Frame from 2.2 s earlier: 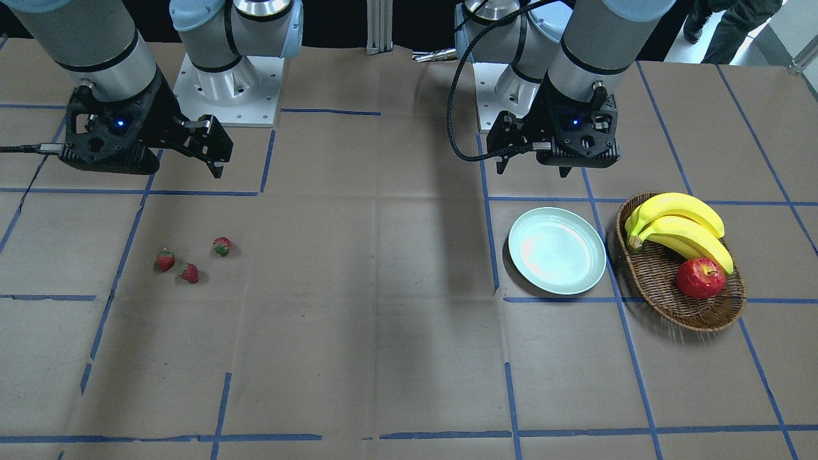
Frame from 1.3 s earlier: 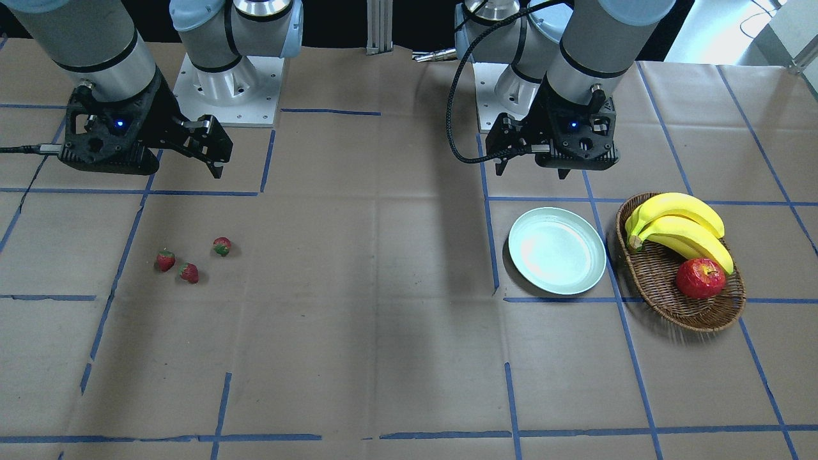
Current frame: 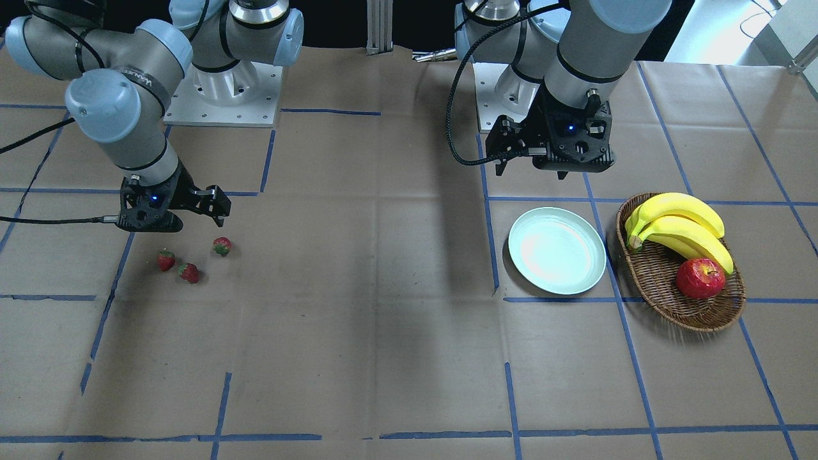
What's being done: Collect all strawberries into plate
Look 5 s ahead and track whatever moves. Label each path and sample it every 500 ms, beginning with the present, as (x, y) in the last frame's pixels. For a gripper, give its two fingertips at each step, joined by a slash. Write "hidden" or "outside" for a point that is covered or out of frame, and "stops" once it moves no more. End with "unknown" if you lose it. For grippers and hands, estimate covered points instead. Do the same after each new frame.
red strawberry: (222, 247) (222, 247) (222, 247) (238, 251) (262, 259) (285, 266) (335, 280) (389, 297) (393, 311) (387, 328) (382, 345)
robot's left gripper: (557, 182)/(501, 176) (555, 183)/(499, 178) (553, 184)/(498, 178) (553, 184)/(498, 179) (554, 185)/(499, 179) (555, 185)/(500, 180) (558, 184)/(502, 178) (559, 185)/(503, 177) (558, 187)/(502, 179) (549, 210)/(495, 203) (503, 270)/(448, 261)
robot's right gripper: (220, 224)/(172, 223) (245, 243)/(201, 243) (248, 248)/(208, 248) (243, 247)/(217, 247) (233, 251)/(217, 251) (272, 265)/(255, 264) (374, 287)/(358, 286) (404, 300)/(388, 298) (399, 290)/(354, 283) (311, 273)/(260, 271) (239, 274)/(188, 276)

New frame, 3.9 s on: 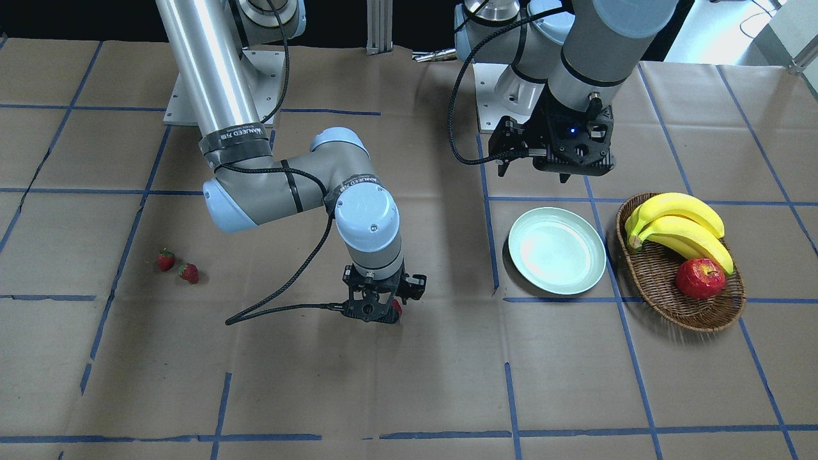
red strawberry: (394, 308) (388, 325) (383, 342) hidden hidden hidden hidden hidden (400, 346) (483, 290) hidden
red strawberry: (189, 273) (189, 273) (189, 273) (189, 273) (189, 273) (186, 275) (182, 277) (178, 280) (173, 283) (235, 279) hidden
robot's left gripper: (558, 186)/(503, 178) (552, 203)/(497, 196) (515, 256)/(461, 248) (450, 329)/(395, 317) (407, 362)/(355, 348) (404, 362)/(355, 350) (401, 368)/(358, 359) (392, 368)/(365, 363) (402, 357)/(382, 353) (506, 298)/(485, 293) (557, 275)/(539, 270)
robot's right gripper: (403, 295)/(366, 289) (329, 276)/(278, 272) (249, 271)/(198, 273) (211, 283)/(161, 289) (217, 269)/(172, 274) (210, 268)/(175, 272) (198, 273)/(181, 275) (187, 279)/(170, 280) (188, 279)/(169, 281) (260, 274)/(242, 274) (330, 277)/(313, 276)

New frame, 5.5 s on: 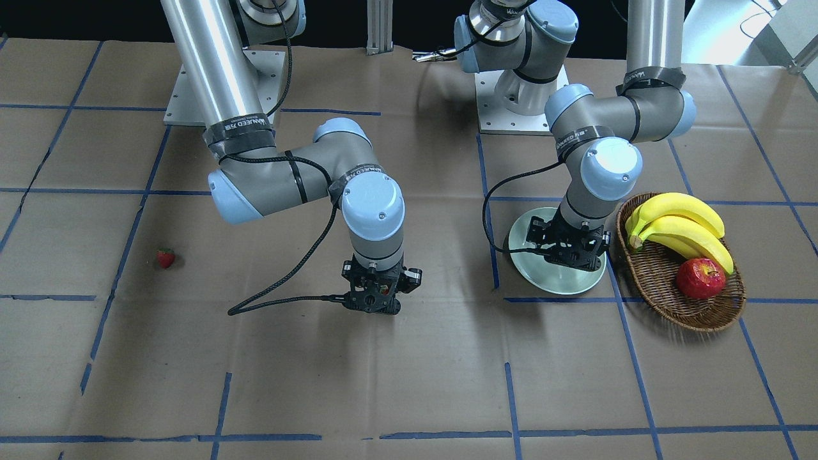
red strawberry: (165, 258) (165, 258) (165, 258) (165, 258) (165, 258) (165, 258) (165, 258) (162, 260) (153, 264) (148, 272) (231, 277)
robot's left gripper: (568, 274)/(537, 266) (580, 271)/(536, 261) (576, 270)/(532, 259) (545, 272)/(499, 262) (470, 284)/(423, 276) (425, 317)/(379, 309) (409, 321)/(365, 314) (401, 321)/(365, 314) (393, 320)/(376, 317) (471, 301)/(453, 296) (550, 270)/(534, 266)
robot's right gripper: (392, 294)/(376, 292) (399, 298)/(377, 295) (390, 292)/(343, 285) (295, 277)/(242, 274) (198, 244)/(147, 244) (180, 243)/(133, 245) (185, 250)/(143, 251) (178, 258)/(150, 258) (167, 263)/(151, 263) (160, 270)/(143, 271) (263, 267)/(246, 266)

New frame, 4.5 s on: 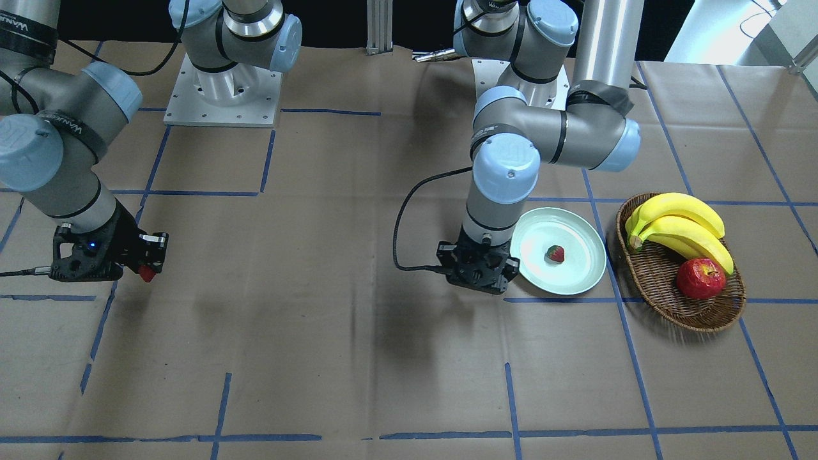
red strawberry: (146, 272) (228, 277) (311, 282) (385, 287) (386, 294) (388, 295) hidden hidden hidden hidden hidden
robot's left gripper: (468, 302)/(450, 297) (549, 271)/(532, 267) (572, 268)/(554, 263) (589, 268)/(545, 258) (566, 275)/(522, 265) (519, 277)/(474, 269) (442, 292)/(395, 283) (405, 310)/(360, 300) (399, 310)/(365, 302) (399, 306)/(383, 303) (495, 272)/(479, 268)
robot's right gripper: (159, 270)/(142, 271) (259, 267)/(242, 266) (364, 280)/(348, 278) (395, 289)/(380, 286) (403, 295)/(375, 289) (356, 280)/(305, 271) (272, 219)/(213, 212) (248, 147)/(188, 144) (230, 138)/(170, 134) (223, 136)/(161, 131) (221, 137)/(160, 132)

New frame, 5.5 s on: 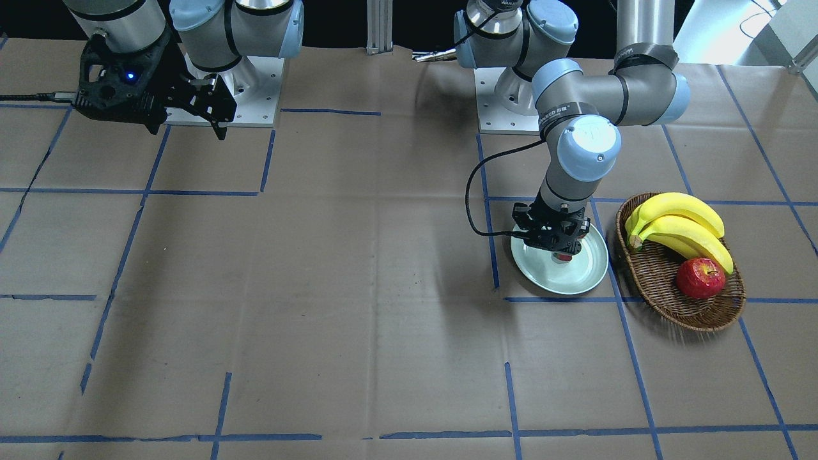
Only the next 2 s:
robot's left gripper: (544, 256)/(529, 252) (538, 261)/(523, 257) (549, 263)/(512, 254) (548, 235)/(500, 224) (554, 177)/(497, 164)

